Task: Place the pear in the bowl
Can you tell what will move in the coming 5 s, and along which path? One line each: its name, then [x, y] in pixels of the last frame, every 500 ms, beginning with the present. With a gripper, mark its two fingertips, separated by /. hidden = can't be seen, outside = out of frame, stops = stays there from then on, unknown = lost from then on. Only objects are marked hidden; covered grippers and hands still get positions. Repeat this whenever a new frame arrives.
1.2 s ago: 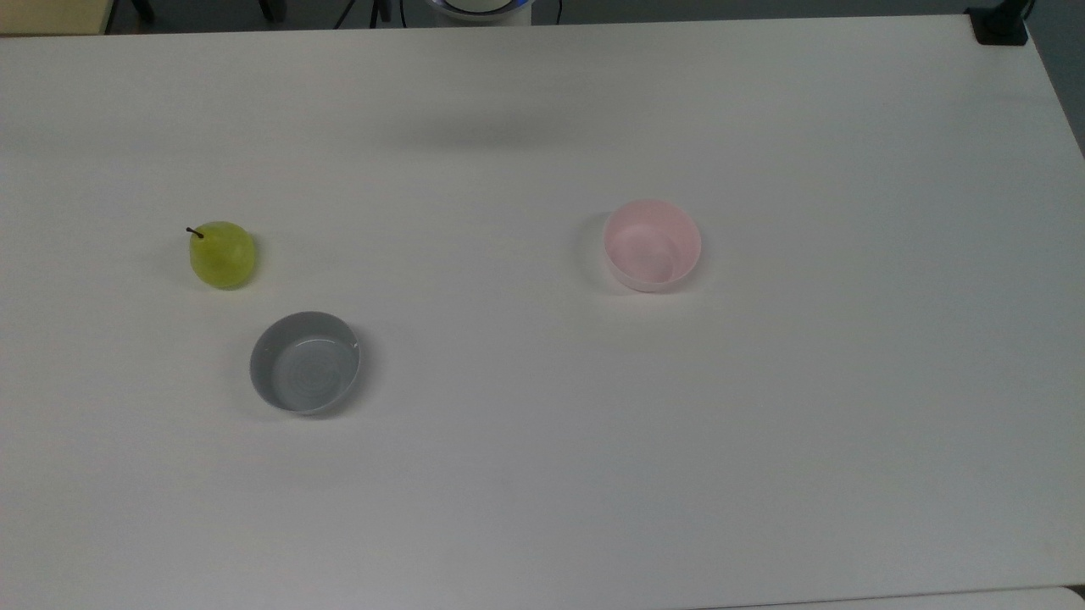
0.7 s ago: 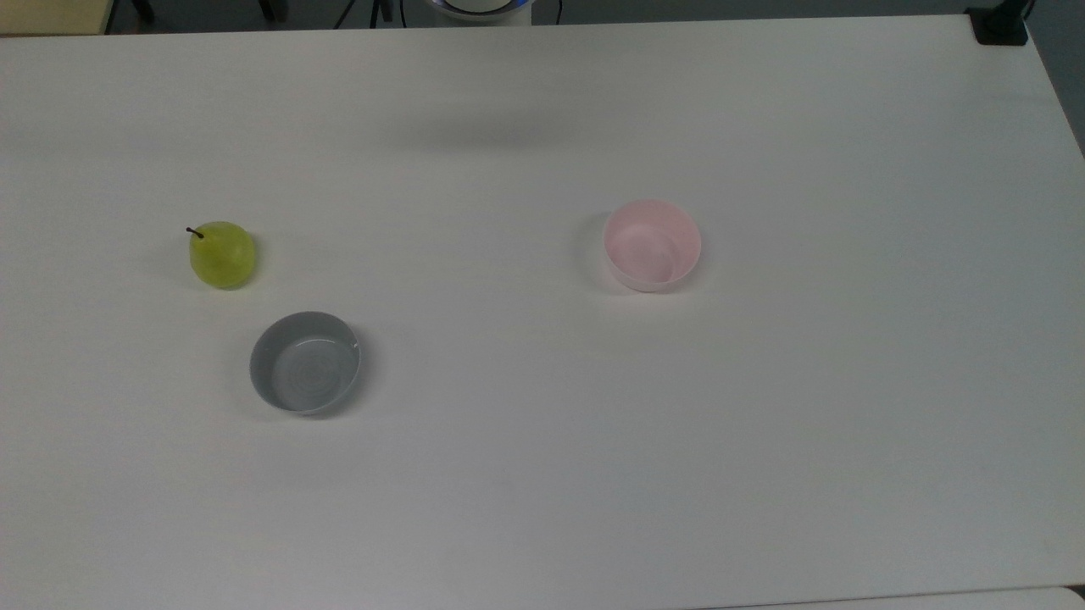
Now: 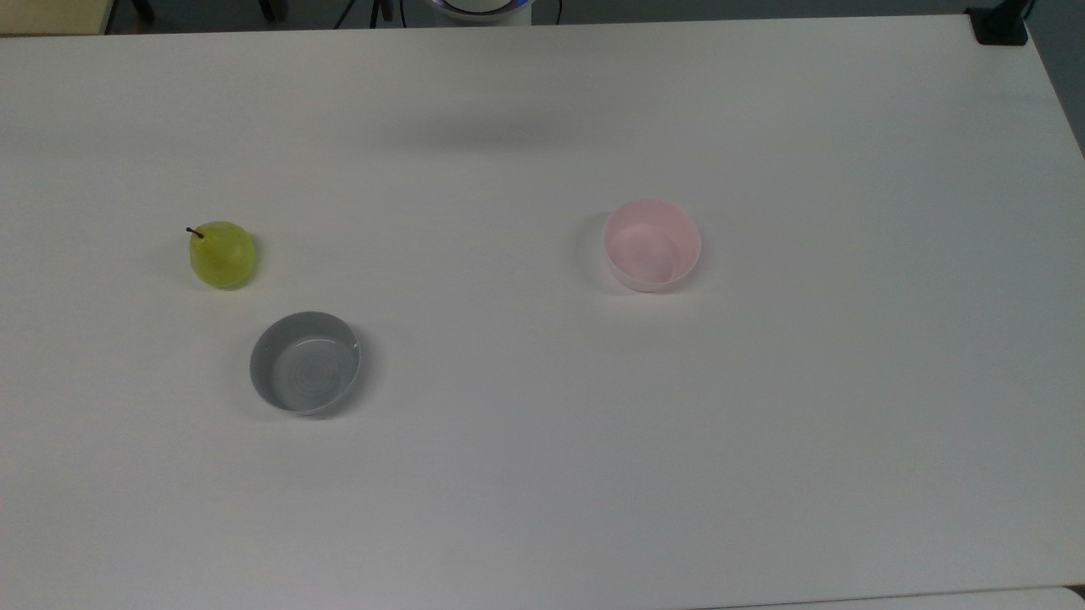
green pear: [222, 254] [222, 254] [222, 254] [222, 254] [222, 254] [222, 254] [224, 256] [232, 256] [286, 192] [371, 122] [486, 122]
gripper: [289, 22]/[387, 25] [272, 21]/[370, 19] [174, 39]/[271, 27] [126, 145]/[217, 141] [148, 218]/[232, 214] [162, 245]/[242, 244] [182, 257]/[255, 254] [202, 265]/[258, 263] [245, 215]/[306, 208] [322, 114]/[391, 109] [454, 116]/[524, 114]

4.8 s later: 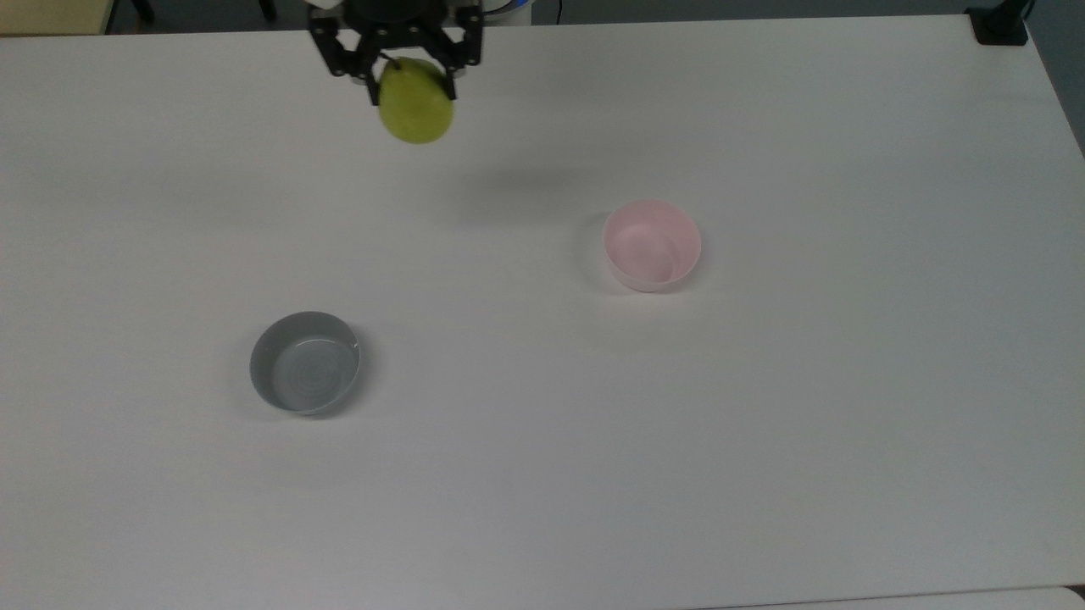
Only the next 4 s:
green pear: [415, 100] [558, 145] [622, 214] [641, 238] [650, 240] [651, 250] stops
gripper: [378, 109]/[448, 107] [525, 139]/[594, 139] [613, 241]/[673, 240] [628, 263]/[685, 263] [640, 264]/[695, 262] [629, 261]/[706, 260] [544, 200]/[631, 209] [382, 71]/[479, 84] [325, 49]/[425, 51]

